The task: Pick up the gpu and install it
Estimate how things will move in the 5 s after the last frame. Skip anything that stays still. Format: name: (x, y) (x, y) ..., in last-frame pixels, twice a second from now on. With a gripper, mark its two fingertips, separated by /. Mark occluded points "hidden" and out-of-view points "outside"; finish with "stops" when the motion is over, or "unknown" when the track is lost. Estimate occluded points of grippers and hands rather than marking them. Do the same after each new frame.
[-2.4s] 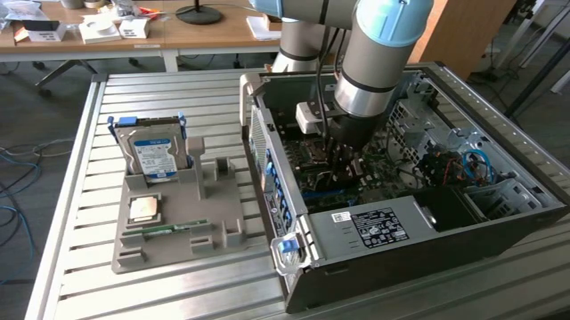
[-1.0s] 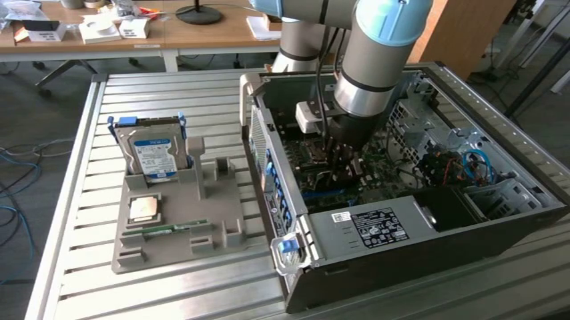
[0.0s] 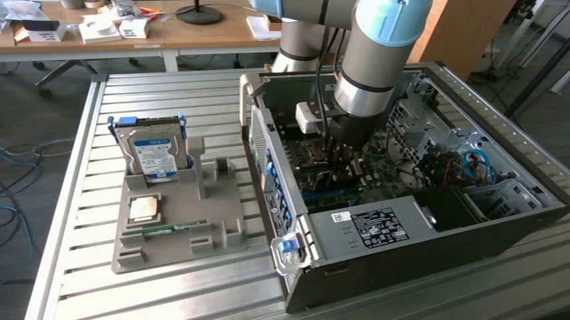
gripper: (329, 175)/(332, 182) (328, 175)/(332, 182) (328, 175)/(331, 182) (327, 172)/(333, 184) (328, 170)/(333, 183) (329, 166)/(335, 178) (331, 159)/(337, 172) (334, 151)/(341, 164) (336, 145)/(343, 158) (338, 141)/(344, 154) (338, 139)/(345, 152)

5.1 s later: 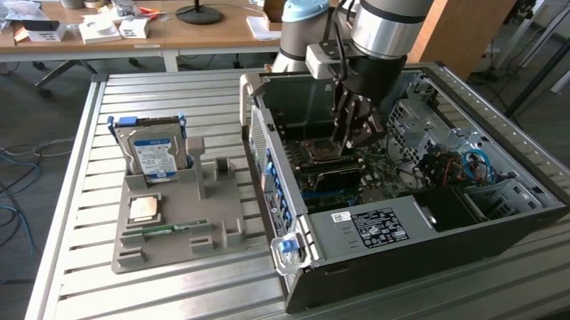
gripper: (338, 139)/(345, 152) (338, 139)/(345, 152) (338, 139)/(345, 152) (340, 142)/(343, 148) (341, 145)/(342, 145) (341, 145)/(342, 145) (340, 147)/(340, 147) (337, 150)/(337, 150) (335, 153)/(336, 153) (334, 156)/(334, 156) (333, 160)/(333, 160)

